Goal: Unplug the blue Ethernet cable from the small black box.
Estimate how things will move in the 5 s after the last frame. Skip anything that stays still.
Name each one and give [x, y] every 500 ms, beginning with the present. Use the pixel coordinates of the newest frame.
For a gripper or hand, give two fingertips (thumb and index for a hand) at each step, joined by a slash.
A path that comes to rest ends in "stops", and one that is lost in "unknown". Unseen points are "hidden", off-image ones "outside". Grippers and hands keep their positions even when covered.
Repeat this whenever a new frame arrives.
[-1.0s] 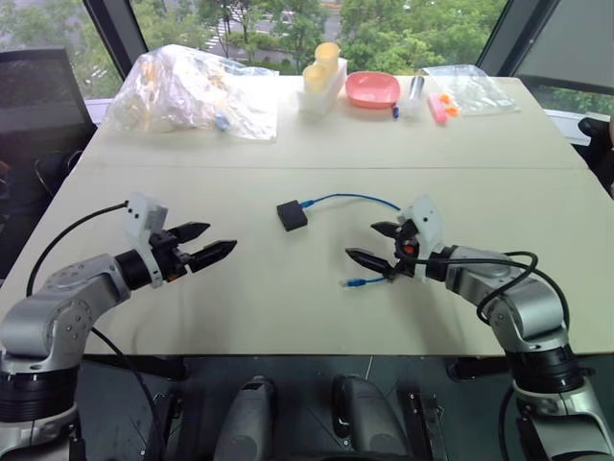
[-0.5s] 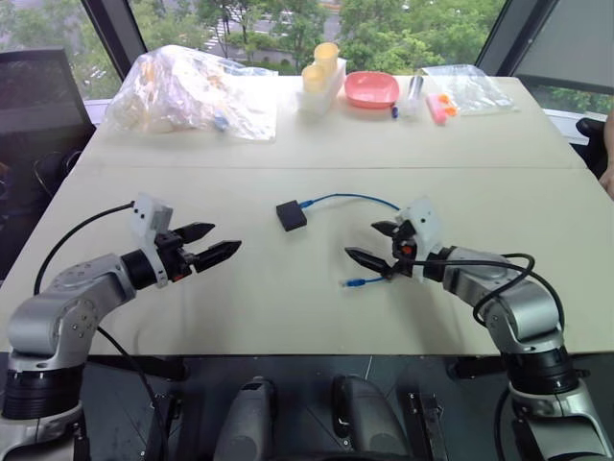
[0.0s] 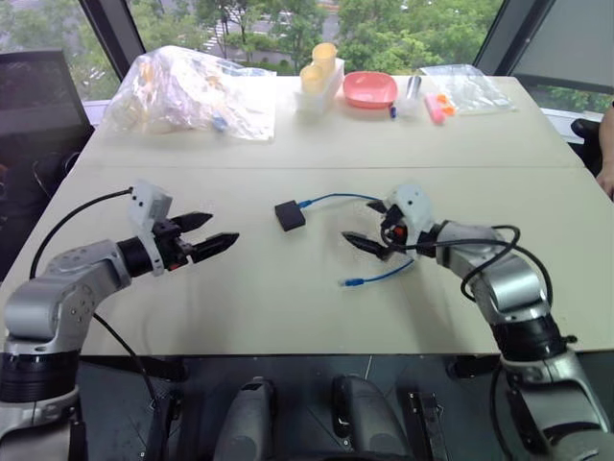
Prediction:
small black box: [291, 215] [288, 215] [288, 215] [278, 217] [266, 220] [256, 217] [253, 192] [276, 121] [265, 113] [263, 127] [261, 141]
blue Ethernet cable: [375, 234] [373, 234] [373, 234] [364, 233] [352, 234] [345, 233] [345, 220] [352, 176] [348, 164] [346, 173] [343, 182]
left gripper: [213, 215]/[240, 233] [214, 219]/[238, 240] [207, 228]/[235, 249] [210, 220]/[238, 241] [213, 221]/[241, 241] [216, 224]/[243, 244] [214, 210]/[238, 225] [220, 128]/[225, 133] [253, 87]/[250, 110] [259, 109]/[258, 123] [265, 132]/[266, 136]
right gripper: [366, 205]/[341, 233] [329, 167]/[314, 203] [303, 173]/[303, 211] [310, 165]/[307, 209] [290, 174]/[290, 217] [274, 181]/[271, 213] [269, 176]/[265, 181] [293, 103]/[289, 109] [284, 90]/[279, 102] [294, 104]/[283, 134] [304, 117]/[288, 166]
human hand on the left: [610, 193]/[612, 201] [610, 191]/[612, 200] [610, 193]/[612, 202] [608, 187]/[601, 201] [597, 185]/[583, 195] [593, 184]/[578, 194] [603, 186]/[588, 197] [610, 189]/[593, 200] [611, 190]/[596, 201] [612, 192]/[598, 202] [612, 193]/[601, 204]
human hand on the right: outside outside outside outside [599, 185]/[588, 188] [596, 183]/[584, 186] [605, 186]/[593, 188] [611, 191]/[600, 192] [612, 192]/[602, 193] outside outside

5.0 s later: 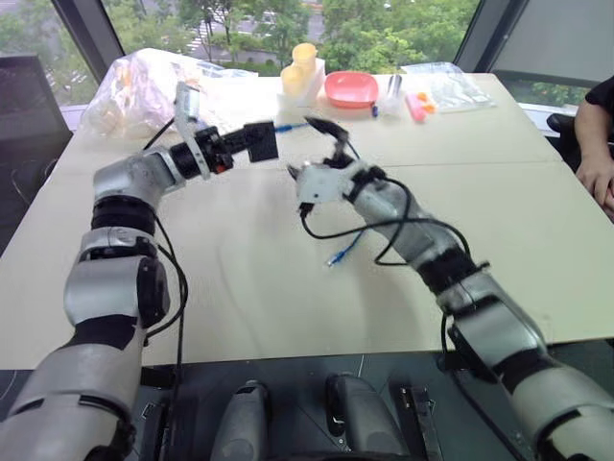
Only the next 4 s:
small black box: [261, 141] [261, 165] [259, 165] [259, 167] [260, 166] [261, 165] [267, 164] [274, 169] [283, 175]
blue Ethernet cable: [343, 182] [352, 193] [360, 196] [366, 200] [366, 201] [366, 201] [372, 208] [384, 225] [393, 238]
left gripper: [265, 132]/[266, 136] [266, 154]/[266, 158] [266, 152]/[266, 157] [267, 154]/[267, 158] [268, 153]/[268, 158] [270, 152]/[270, 157] [275, 152]/[275, 157] [280, 160]/[281, 166] [287, 169]/[289, 176]
right gripper: [304, 117]/[288, 166] [308, 155]/[290, 182] [294, 152]/[286, 167] [279, 152]/[278, 157] [281, 150]/[280, 155] [282, 149]/[281, 153] [297, 152]/[295, 157] [328, 169]/[326, 174] [343, 198]/[341, 202]

